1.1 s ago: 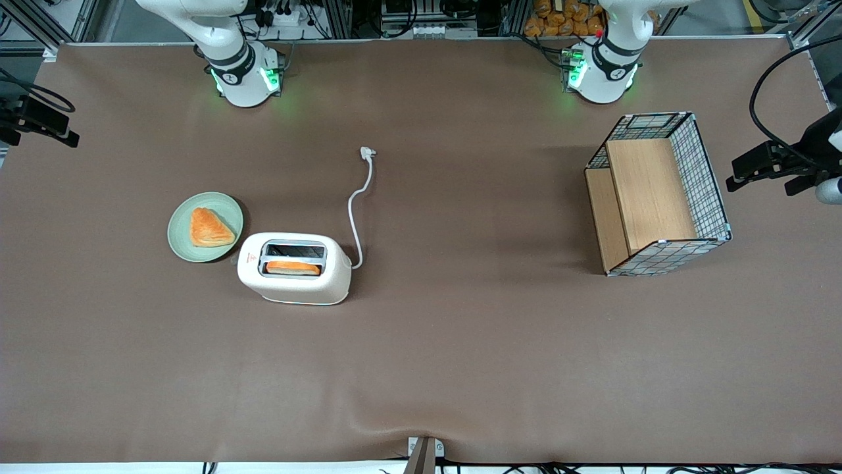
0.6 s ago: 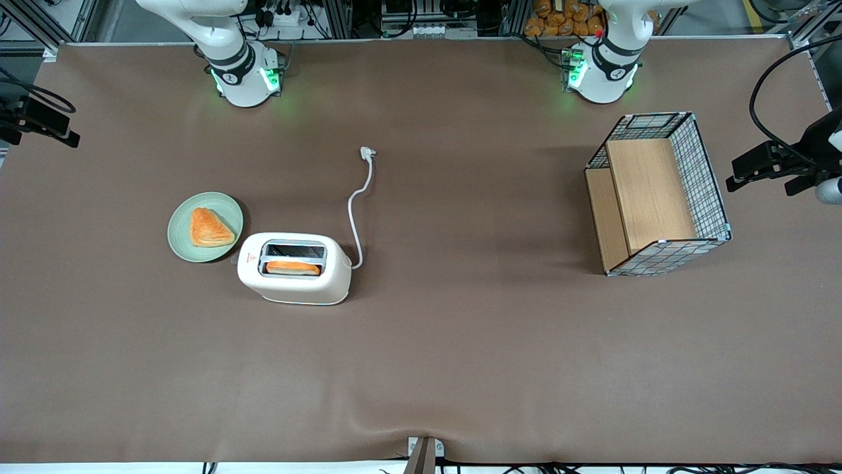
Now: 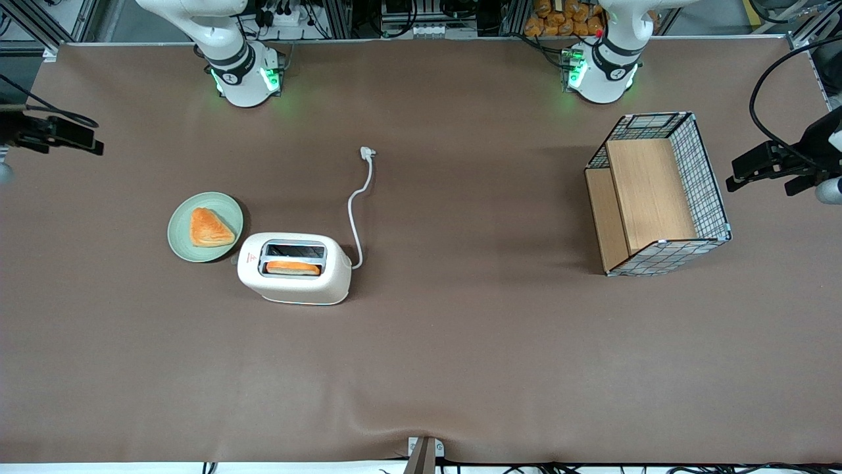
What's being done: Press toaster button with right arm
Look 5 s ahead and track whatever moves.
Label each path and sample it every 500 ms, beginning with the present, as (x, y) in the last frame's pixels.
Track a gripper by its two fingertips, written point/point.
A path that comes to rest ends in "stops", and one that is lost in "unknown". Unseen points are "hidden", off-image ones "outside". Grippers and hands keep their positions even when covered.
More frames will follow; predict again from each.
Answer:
gripper: (54, 149)/(103, 150) (115, 172)/(159, 168) (174, 193)/(209, 190) (212, 205)/(230, 205) (236, 217)/(236, 217) (238, 226)/(238, 226) (230, 242)/(230, 242) (231, 252)/(231, 252) (236, 255)/(236, 255) (240, 259)/(240, 259) (242, 261)/(243, 261)

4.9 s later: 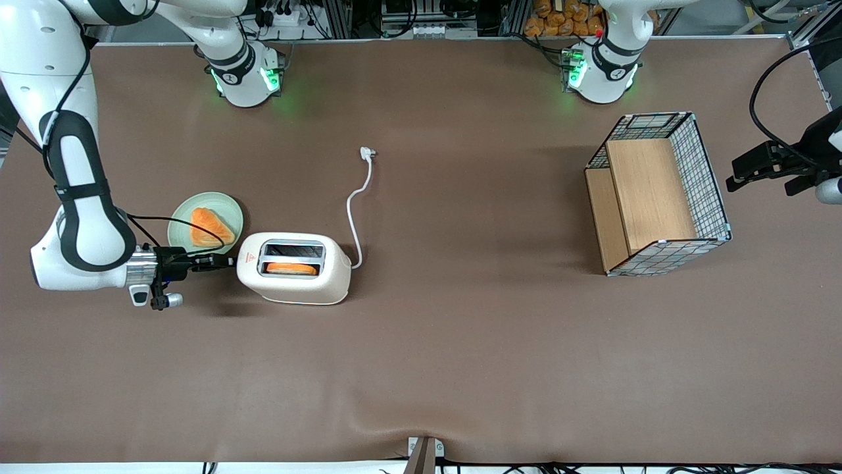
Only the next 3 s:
gripper: (242, 261)/(243, 261) (240, 262)/(240, 262) (241, 262)/(241, 262) (212, 269)/(219, 266) (156, 266)/(181, 256) (86, 233)/(125, 218) (45, 181)/(94, 170)

